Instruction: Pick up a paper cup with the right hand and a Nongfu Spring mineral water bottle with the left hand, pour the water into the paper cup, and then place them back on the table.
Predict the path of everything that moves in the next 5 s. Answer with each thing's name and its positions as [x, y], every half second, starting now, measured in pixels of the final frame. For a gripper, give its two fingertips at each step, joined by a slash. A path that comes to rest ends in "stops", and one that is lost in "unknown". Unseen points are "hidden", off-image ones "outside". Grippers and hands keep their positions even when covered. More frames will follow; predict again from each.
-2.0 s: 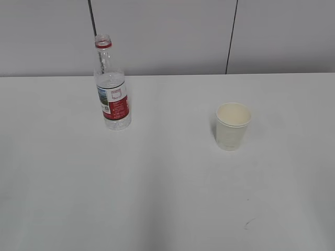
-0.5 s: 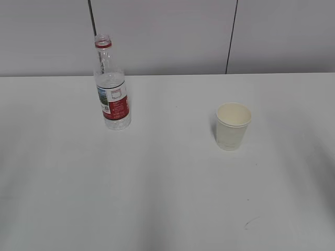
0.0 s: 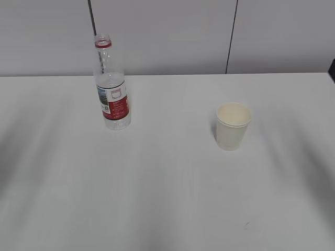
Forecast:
robot's left gripper: outside [4, 66]/[34, 71] [9, 71]/[38, 76] [17, 72]/[46, 79] [18, 72]/[46, 79] [18, 72]/[47, 79] [19, 74]/[47, 81] [20, 77]/[48, 85] [27, 87]/[54, 94] [34, 86]/[61, 94] [74, 89]/[96, 98]
robot's right gripper: [333, 68]/outside [276, 115]/[304, 107] [263, 139]/[287, 135] [258, 141]/[282, 137] [246, 149]/[271, 141] [232, 145]/[255, 138] [223, 140]/[244, 133] [216, 132]/[237, 125] [216, 127]/[233, 120] stops

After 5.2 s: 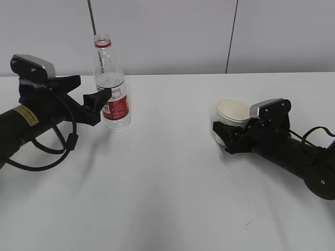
clear water bottle with red label: [111, 86] [111, 86] [110, 85] [109, 84] [109, 76] [107, 68] [105, 63] [105, 60] stops
white paper cup: [232, 122] [232, 122] [228, 125] [218, 132] [194, 133] [172, 126] [161, 106] [152, 104] stops
robot's left gripper: [85, 83]/[106, 91] [107, 80]/[126, 89] [113, 81]/[126, 87] [113, 80]/[125, 86] [110, 68]/[122, 78] [111, 58]/[121, 71] [112, 52]/[120, 68] [113, 48]/[120, 64] [114, 47]/[119, 63] stops
robot's right gripper: [217, 126]/[233, 120] [216, 127]/[232, 121] [215, 128]/[230, 122] [202, 141]/[215, 131] [189, 143]/[199, 130] [155, 139]/[165, 124] [150, 112]/[161, 99] [142, 112]/[154, 99] stops

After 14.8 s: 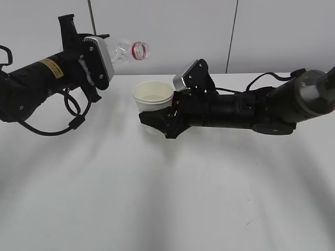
clear water bottle with red label: [101, 53] [88, 51] [83, 50] [84, 50] [84, 50] [85, 51] [87, 60] stops
white paper cup: [153, 107] [156, 98] [157, 92] [165, 86] [185, 80] [209, 75] [222, 81] [225, 94] [224, 98] stops
robot's left gripper: [108, 39]/[113, 55] [85, 38]/[99, 47] [84, 43]/[99, 45] [84, 43]/[98, 45] [84, 43]/[99, 45] [85, 43]/[99, 45] [88, 54]/[102, 57] stops
robot's right gripper: [143, 117]/[155, 104] [144, 109]/[157, 97] [144, 98]/[158, 88] [149, 94]/[163, 85] [173, 83]/[187, 76] [197, 78]/[211, 72] [209, 85]/[225, 80] [211, 100]/[227, 97] [211, 101]/[226, 98] [208, 102]/[227, 97] [209, 103]/[228, 99]

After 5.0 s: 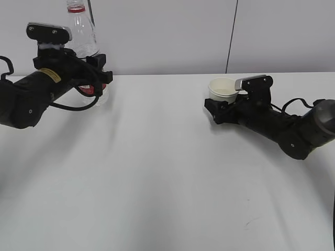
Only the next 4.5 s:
white paper cup: [223, 99] [222, 99] [222, 101] [222, 102] [222, 102] [222, 103] [222, 103] [222, 105] [222, 107] [222, 108]
robot's right gripper: [209, 103]/[228, 99] [208, 103]/[225, 98] [208, 104]/[226, 99] [208, 106]/[226, 101] [208, 106]/[226, 101] [208, 106]/[226, 101] [207, 105]/[226, 100] [208, 108]/[226, 103] [209, 114]/[227, 109] [214, 115]/[233, 109]

